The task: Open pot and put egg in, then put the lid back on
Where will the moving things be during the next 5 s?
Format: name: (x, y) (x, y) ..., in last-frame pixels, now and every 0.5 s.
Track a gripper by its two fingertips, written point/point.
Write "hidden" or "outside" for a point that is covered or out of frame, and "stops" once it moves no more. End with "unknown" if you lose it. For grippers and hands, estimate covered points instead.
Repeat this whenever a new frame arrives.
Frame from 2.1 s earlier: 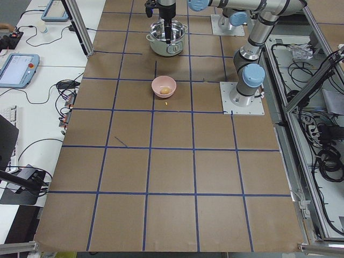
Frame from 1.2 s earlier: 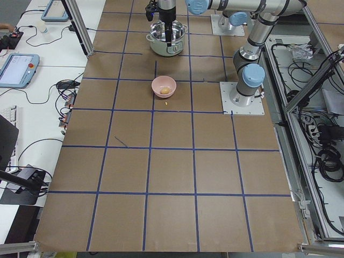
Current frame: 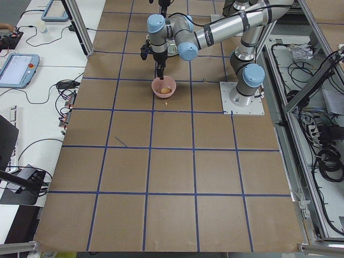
glass pot lid: (167, 30) (167, 30) (167, 30) (165, 26) (163, 19) (160, 11) (160, 9) (159, 7) stops
robot's left gripper: (162, 79)/(164, 68) (162, 87)/(161, 76) (165, 88)/(161, 78) (166, 89)/(160, 79) (165, 90)/(159, 80) (166, 91)/(160, 81) (166, 92)/(160, 82) (167, 93)/(160, 84) (167, 93)/(162, 87) stops
robot's right gripper: (164, 26)/(165, 18) (167, 29)/(168, 21) (167, 30)/(168, 23) (166, 27)/(167, 23) (163, 19)/(164, 14) (159, 9)/(160, 5) (158, 4)/(159, 0) stops

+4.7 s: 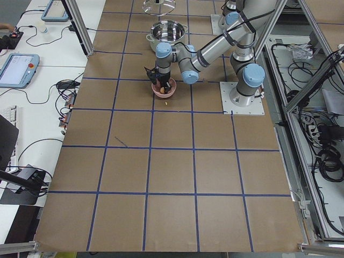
brown egg: (163, 90) (161, 83) (158, 75) (157, 64) (159, 48) (160, 33) (163, 36) (165, 38) (167, 40) hidden hidden
glass pot lid: (159, 6) (159, 6) (159, 6) (159, 6) (159, 6) (159, 6) (159, 6) (159, 6) (159, 6) (160, 6) (162, 13)
robot's left gripper: (166, 92)/(163, 88) (164, 92)/(160, 87) (161, 84)/(157, 79) (158, 65)/(155, 61) (158, 44)/(156, 39) (163, 36)/(161, 31) (165, 37)/(164, 33) (166, 40)/(166, 36) (167, 41)/(167, 37) (165, 37)/(165, 29) (161, 36)/(160, 27)

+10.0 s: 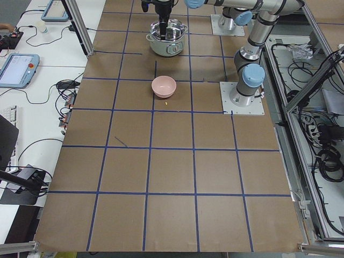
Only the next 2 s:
robot's right gripper: (167, 27)/(168, 23) (167, 27)/(168, 23) (163, 24)/(165, 18) (157, 13)/(159, 6) (158, 3)/outside

